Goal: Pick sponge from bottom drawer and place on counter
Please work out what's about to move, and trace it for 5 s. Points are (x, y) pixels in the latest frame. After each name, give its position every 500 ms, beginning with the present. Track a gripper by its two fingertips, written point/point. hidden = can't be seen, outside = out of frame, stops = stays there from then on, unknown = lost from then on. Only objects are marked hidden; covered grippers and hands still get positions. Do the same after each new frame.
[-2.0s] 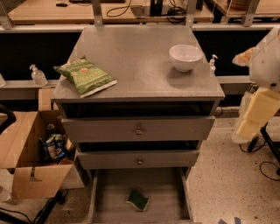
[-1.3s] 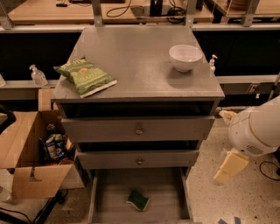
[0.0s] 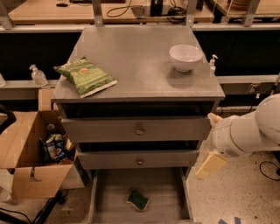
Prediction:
robot gripper with yellow fingers: (198, 177)/(208, 115) (177, 189)/(191, 133) (155, 200)/(174, 151) (150, 205)/(169, 157) (144, 209)/(164, 162) (145, 218)/(164, 173) (139, 214)/(156, 173) (135, 211)/(151, 171) (131, 215)/(147, 175) (127, 218)/(142, 180) (124, 217)/(139, 181)

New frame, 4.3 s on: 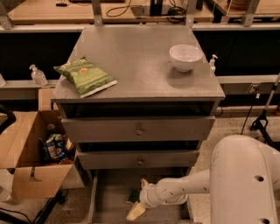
robot gripper with yellow fingers: (128, 219)/(143, 180) (125, 217)/(140, 181) (122, 216)/(137, 182) (122, 214)/(137, 180) (124, 212)/(137, 179) (129, 214)/(141, 182) (133, 219)/(144, 185) (133, 217)/(143, 189) (134, 211)/(142, 191) (136, 208)/(142, 192) (136, 207)/(142, 190)

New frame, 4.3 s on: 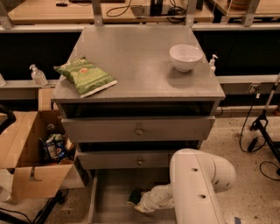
green and yellow sponge: (138, 200) (138, 199) (138, 198) (138, 197) (136, 193) (134, 186) (133, 171) (134, 148) (134, 105) (130, 87) (128, 78)
robot gripper with yellow fingers: (136, 208)/(142, 193) (136, 207)/(142, 191) (137, 206)/(141, 189) (137, 207)/(142, 187) (135, 204)/(140, 183) (132, 197)/(139, 176) (131, 183)/(139, 160) (132, 160)/(142, 137) (131, 117)/(143, 94) (127, 98)/(138, 78) (125, 88)/(135, 71)

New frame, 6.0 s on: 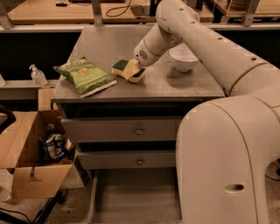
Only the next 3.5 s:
green and yellow sponge: (129, 71) (131, 66) (141, 44) (142, 40) (137, 37) (130, 36) (125, 36) (123, 41)
robot gripper with yellow fingers: (124, 77)/(133, 65) (126, 72)/(135, 59) (135, 50)/(146, 38) (136, 45)/(146, 33) (132, 43)/(141, 31) (124, 41)/(134, 30) (119, 42)/(129, 30) (114, 45)/(127, 34)

